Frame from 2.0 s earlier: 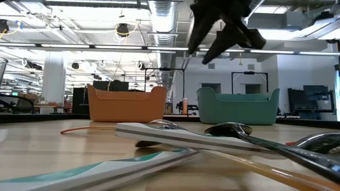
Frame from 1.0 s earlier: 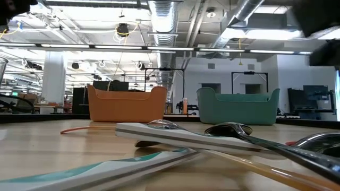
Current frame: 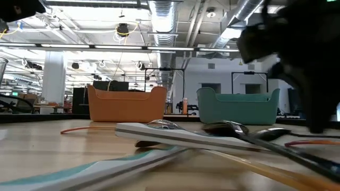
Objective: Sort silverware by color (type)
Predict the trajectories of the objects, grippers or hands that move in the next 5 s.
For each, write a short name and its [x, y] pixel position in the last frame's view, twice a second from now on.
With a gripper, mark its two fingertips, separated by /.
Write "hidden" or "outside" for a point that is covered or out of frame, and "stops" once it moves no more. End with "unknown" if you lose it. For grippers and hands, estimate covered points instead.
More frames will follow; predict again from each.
black spoon: [292, 135] [287, 135] [283, 136] [282, 136] [288, 137] [273, 119] [251, 96] [234, 78] hidden hidden hidden
black spoon: [274, 147] [270, 146] [266, 144] [266, 144] [266, 144] [267, 146] [269, 148] stops
orange-handled spoon: [251, 166] [250, 166] [249, 165] [249, 165] [247, 165] [245, 164] [243, 164] stops
robot's left gripper: [45, 10]/outside [66, 19]/[66, 5] [73, 25]/[75, 13] [81, 30]/[83, 20] [79, 31]/[82, 21] [79, 31]/[82, 21] [79, 31]/[82, 21] [80, 46]/[83, 38] [83, 61]/[87, 53] [117, 45]/[118, 35] [134, 71]/[134, 65]
robot's right gripper: [321, 132]/[320, 131] [241, 70]/[241, 70] [238, 71]/[238, 73] [295, 91]/[275, 97] [317, 151]/[292, 147] [310, 155]/[305, 153] [280, 115]/[280, 115] [241, 82]/[241, 82] [245, 93]/[245, 92] [235, 81]/[241, 82] [232, 54]/[238, 60]

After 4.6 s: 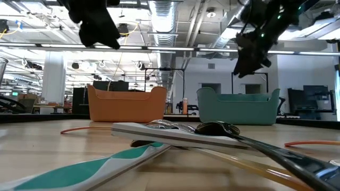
orange-handled spoon: [125, 127] [125, 127] [125, 127] [126, 119] [126, 102] [132, 29] [127, 8] [132, 13] [142, 30] [137, 60] [135, 81]
robot's left gripper: [119, 47]/[119, 39] [144, 79]/[143, 73] [147, 126]/[145, 124] [149, 126]/[148, 127] [150, 100]/[150, 100] [147, 12]/[147, 12] outside [143, 3]/[143, 3] [138, 20]/[138, 18] [113, 15]/[116, 10] [104, 25]/[107, 20]
robot's right gripper: [234, 75]/[240, 78] [231, 45]/[237, 53] [257, 48]/[264, 57] [239, 62]/[245, 70] [200, 52]/[207, 62] [170, 2]/[177, 24] outside/[151, 3] outside/[144, 4] [150, 9]/[150, 10] [152, 38]/[152, 40] [141, 63]/[142, 67]

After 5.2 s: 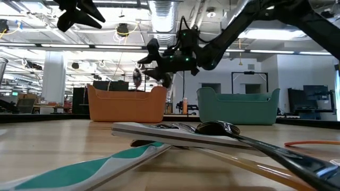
orange-handled spoon: [327, 143] [327, 143] [327, 143] [327, 143] [327, 143] [327, 143] [327, 143] [327, 142] [312, 124] [276, 81] hidden
robot's left gripper: [101, 28]/[104, 23] [98, 28]/[101, 23] [99, 29]/[100, 23] [116, 19]/[117, 12] [132, 27]/[134, 21] [132, 23]/[134, 16] [116, 28]/[115, 21] [116, 28]/[116, 22] [118, 26]/[118, 23] outside outside
robot's right gripper: [139, 61]/[143, 70] [138, 50]/[143, 63] [137, 34]/[143, 47] [169, 29]/[177, 40] [217, 37]/[226, 44] [259, 34]/[263, 39] [308, 73]/[312, 79] outside outside [270, 98]/[271, 99] outside

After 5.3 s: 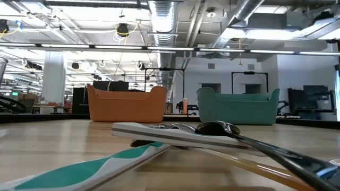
orange-handled spoon: hidden hidden hidden hidden hidden hidden [155, 12] [139, 49] [126, 86] [116, 89] hidden
robot's left gripper: outside outside outside outside outside outside outside [134, 49]/[134, 49] [125, 77]/[125, 77] [117, 84]/[123, 81] [110, 46]/[113, 41]
robot's right gripper: outside outside outside outside outside outside [176, 11]/[181, 21] [204, 21]/[208, 28] [203, 39]/[208, 44] [195, 33]/[200, 39] [196, 39]/[203, 47]

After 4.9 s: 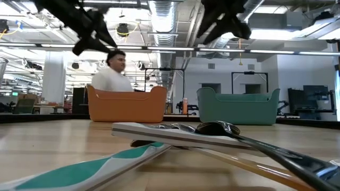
black spoon: [271, 150] [271, 150] [271, 150] [269, 149] [265, 145] [259, 125] [251, 91] [236, 80] [233, 85] hidden hidden
green-and-white-handled spoon: [207, 141] [207, 141] [207, 141] [207, 140] [209, 141] [227, 143] [253, 142] stops
green-and-white-handled spoon: [97, 168] [97, 168] [97, 168] [97, 168] [95, 168] [91, 167] [86, 164] stops
orange-handled spoon: [241, 163] [241, 163] [241, 163] [241, 163] [243, 163] [246, 159] [246, 152] stops
robot's left gripper: [113, 54]/[117, 49] [105, 21]/[104, 12] [100, 19]/[98, 9] [100, 7]/outside [103, 11]/[102, 1] [103, 12]/[102, 2] [107, 16]/[107, 6] [113, 16]/[114, 8] [110, 22]/[112, 13] [110, 22]/[112, 14] [106, 30]/[108, 22]
robot's right gripper: [198, 36]/[205, 44] [222, 77]/[234, 85] [222, 109]/[248, 125] [211, 113]/[239, 128] [215, 110]/[244, 126] [220, 148]/[241, 157] [228, 85]/[229, 86] [229, 72]/[230, 72] [222, 87]/[223, 86] [216, 82]/[220, 83] [207, 54]/[212, 61]

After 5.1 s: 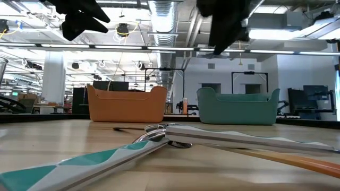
green-and-white-handled spoon: [253, 142] [253, 142] [262, 143] [278, 144] [281, 131] [255, 87] [205, 27] [176, 4] [173, 2] stops
robot's left gripper: [107, 31]/[109, 22] [116, 9]/outside [111, 2]/outside [110, 5]/outside [110, 11]/[109, 0] [112, 14]/[111, 4] outside outside outside outside outside
robot's right gripper: [211, 49]/[216, 57] [281, 21]/[275, 43] [331, 81]/[306, 97] [334, 117]/[294, 120] outside/[331, 174] [256, 106]/[255, 106] [181, 19]/[182, 21] outside outside outside outside

